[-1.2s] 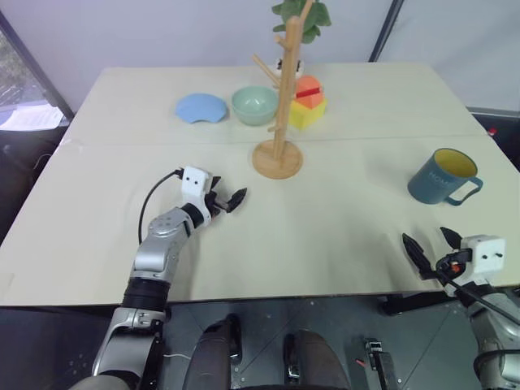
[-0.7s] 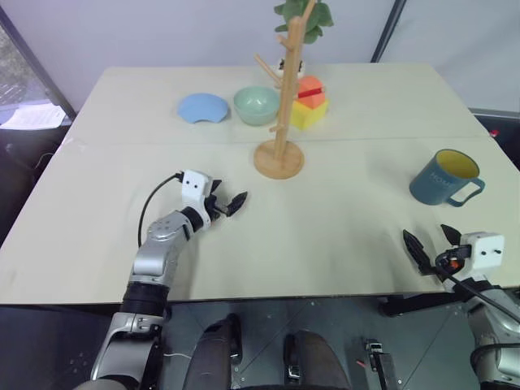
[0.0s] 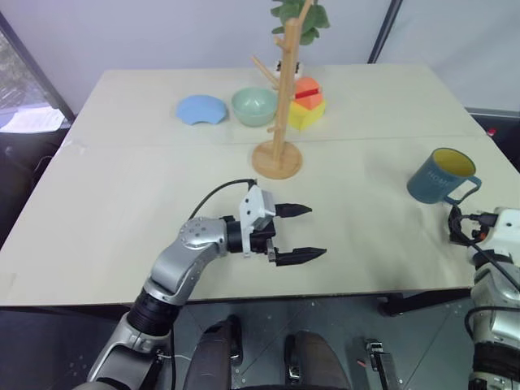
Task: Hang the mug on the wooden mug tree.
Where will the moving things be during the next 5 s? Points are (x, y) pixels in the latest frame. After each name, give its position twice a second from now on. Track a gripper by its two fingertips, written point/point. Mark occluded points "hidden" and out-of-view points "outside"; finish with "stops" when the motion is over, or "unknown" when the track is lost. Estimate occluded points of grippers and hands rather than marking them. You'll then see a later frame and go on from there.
blue mug with yellow interior: (444, 176) (443, 178) (442, 180) (381, 155) (307, 124) (302, 119) (303, 119) (307, 118) (308, 114) (302, 113) (301, 120)
left gripper: (312, 210)/(327, 250) (309, 205)/(325, 245) (307, 202)/(323, 241) (272, 179)/(292, 213) (228, 151)/(253, 180) (225, 152)/(250, 180) (224, 153)/(250, 180) (223, 153)/(250, 180) (222, 152)/(249, 179) (217, 145)/(246, 171) (216, 142)/(245, 169)
right gripper: (454, 206)/(484, 213) (456, 199)/(476, 200) (459, 192)/(466, 188) (400, 153)/(405, 148) (327, 106)/(330, 100) (320, 101)/(323, 95) (321, 100)/(324, 94) (325, 100)/(328, 94) (325, 96)/(329, 91) (318, 96)/(321, 90) (317, 98)/(331, 79)

